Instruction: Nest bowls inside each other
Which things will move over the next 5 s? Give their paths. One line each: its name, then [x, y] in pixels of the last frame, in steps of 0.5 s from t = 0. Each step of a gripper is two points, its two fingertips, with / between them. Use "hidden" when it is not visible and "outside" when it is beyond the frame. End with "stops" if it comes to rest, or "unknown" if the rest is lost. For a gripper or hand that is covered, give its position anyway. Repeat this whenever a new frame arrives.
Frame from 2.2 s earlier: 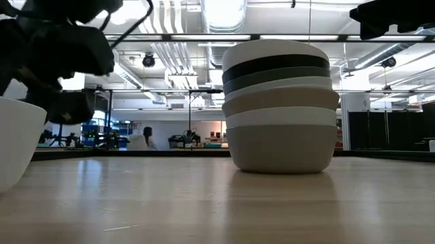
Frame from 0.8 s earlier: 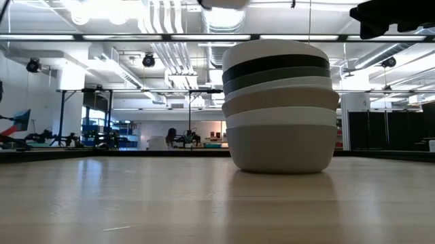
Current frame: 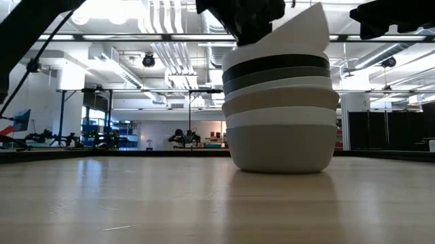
white bowl: [285, 42] [276, 55] [275, 58] [272, 55] [271, 53] [271, 53] [274, 54] [277, 54] stops
robot's left gripper: [278, 63]/[278, 63] [268, 62]/[268, 59] [249, 47]/[248, 43] [242, 58]/[241, 54] [232, 62]/[231, 58] [231, 43]/[231, 37] [229, 41]/[227, 34] [240, 52]/[238, 45] [233, 33]/[231, 25] [178, 28]/[177, 26] [136, 17]/[136, 17]
robot's right gripper: [346, 16]/[341, 19] [345, 13]/[340, 16] [314, 14]/[312, 17] [273, 49]/[272, 52] [278, 42]/[276, 45] [278, 50]/[277, 52] [282, 55]/[280, 58] [282, 56]/[280, 59] [279, 38]/[277, 41] [318, 25]/[316, 28] [335, 10]/[335, 10]

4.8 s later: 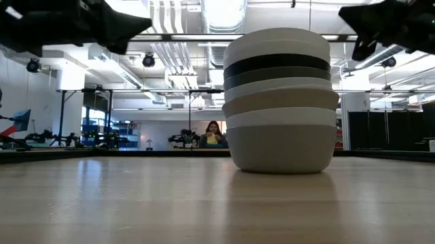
robot's left gripper: [150, 20]/[150, 20] [116, 31]/[116, 31] [107, 69]/[107, 69] [109, 83]/[108, 83] [109, 90]/[109, 90] [108, 93]/[108, 93] stops
robot's right gripper: [330, 18]/[330, 18] [338, 28]/[338, 28] [343, 64]/[343, 64] [339, 82]/[339, 82] stops

